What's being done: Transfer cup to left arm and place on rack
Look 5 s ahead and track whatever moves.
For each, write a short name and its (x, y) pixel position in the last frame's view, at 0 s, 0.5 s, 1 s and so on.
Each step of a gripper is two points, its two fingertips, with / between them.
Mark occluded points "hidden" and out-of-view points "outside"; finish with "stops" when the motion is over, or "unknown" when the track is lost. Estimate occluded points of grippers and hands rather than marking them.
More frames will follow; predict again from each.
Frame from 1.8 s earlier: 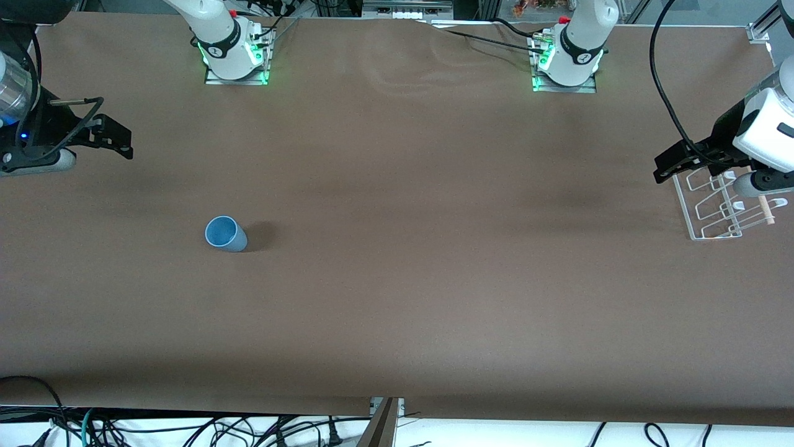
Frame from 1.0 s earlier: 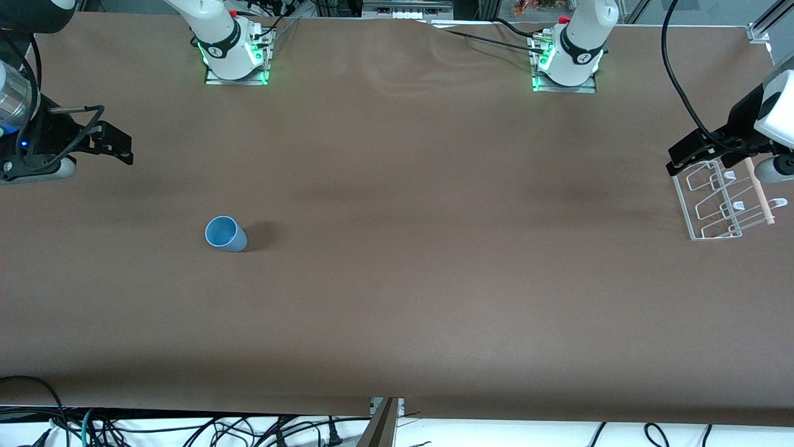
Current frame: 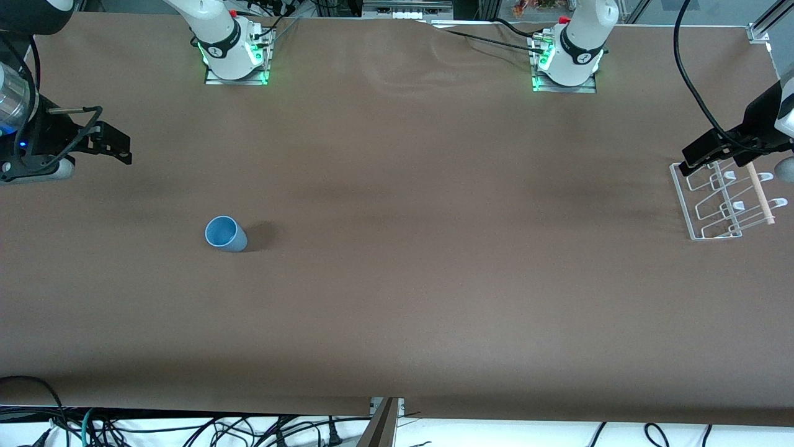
blue plastic cup: (226, 233) (226, 233) (226, 233) (226, 233) (226, 233) (226, 233) (240, 237) (259, 241) (279, 246) (322, 237) (371, 224)
robot's left gripper: (684, 171)/(734, 162) (683, 171)/(733, 162) (682, 171)/(732, 162) (680, 175)/(730, 167) (678, 177)/(728, 169) (666, 194)/(714, 185) (690, 178)/(741, 169) (708, 177)/(758, 166) stops
robot's right gripper: (76, 165)/(128, 160) (98, 189)/(146, 184) (136, 228)/(178, 224) (162, 232)/(199, 230) (175, 234)/(210, 233) (184, 233)/(218, 233) (198, 230)/(213, 229) (218, 234)/(220, 234) (256, 242)/(258, 242) (296, 237)/(297, 237) (367, 212)/(369, 213)

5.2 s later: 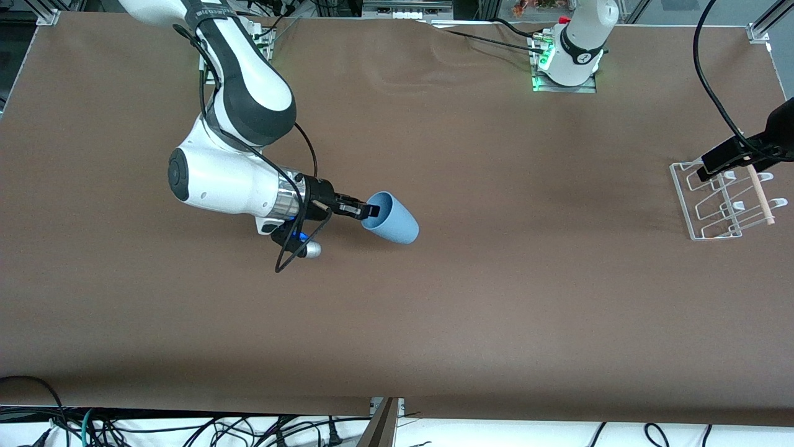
blue plastic cup: (391, 219) (415, 207) (421, 204) (423, 202) (425, 201) stops
robot's left gripper: (701, 176)/(752, 167) (700, 177)/(750, 168) (684, 176)/(733, 172) (580, 188)/(624, 202) (493, 214)/(537, 242) (478, 216)/(514, 245) (467, 193)/(497, 224) (450, 188)/(473, 218) (432, 189)/(452, 219) (424, 200)/(440, 225) (424, 203)/(438, 225)
robot's right gripper: (375, 210)/(377, 211) (399, 199)/(401, 199) (404, 197)/(406, 197) (406, 195)/(408, 196) (408, 194)/(410, 194) (409, 193)/(411, 194) (408, 195)/(410, 195) (408, 193)/(410, 194) (408, 190)/(410, 191) (405, 186)/(407, 187) (404, 185)/(407, 186)

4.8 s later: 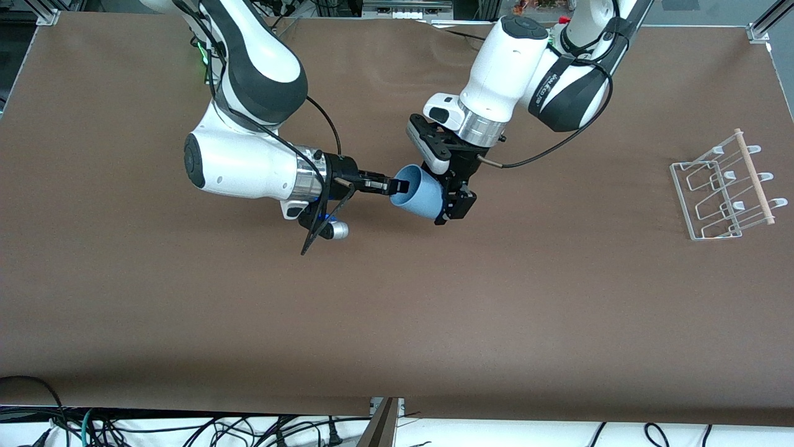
blue plastic cup: (421, 192) (428, 200) (477, 215) (605, 206) (691, 177) (729, 139) (738, 123) (737, 122) (741, 126) (740, 128) (720, 144)
robot's left gripper: (423, 202)/(437, 224) (431, 208)/(446, 231) (481, 219)/(501, 242) (607, 196)/(636, 214) (699, 142)/(731, 153) (730, 109)/(763, 116) (735, 100)/(766, 108) (736, 99)/(767, 107) (738, 104)/(768, 114) (737, 108)/(767, 118) (731, 111)/(770, 123)
robot's right gripper: (404, 186)/(406, 186) (395, 183)/(409, 186) (300, 194)/(325, 203) (251, 215)/(284, 222) (141, 236)/(183, 232) (66, 197)/(118, 196) (69, 172)/(121, 172) stops

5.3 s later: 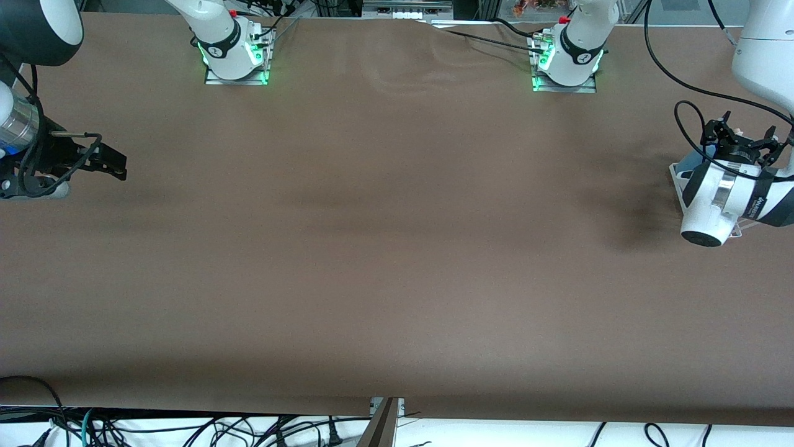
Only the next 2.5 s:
robot's left gripper: (730, 113)/(772, 127) (728, 128)/(775, 137) (699, 128)/(752, 140) (655, 146)/(709, 151) (671, 169)/(722, 170) (669, 138)/(724, 138)

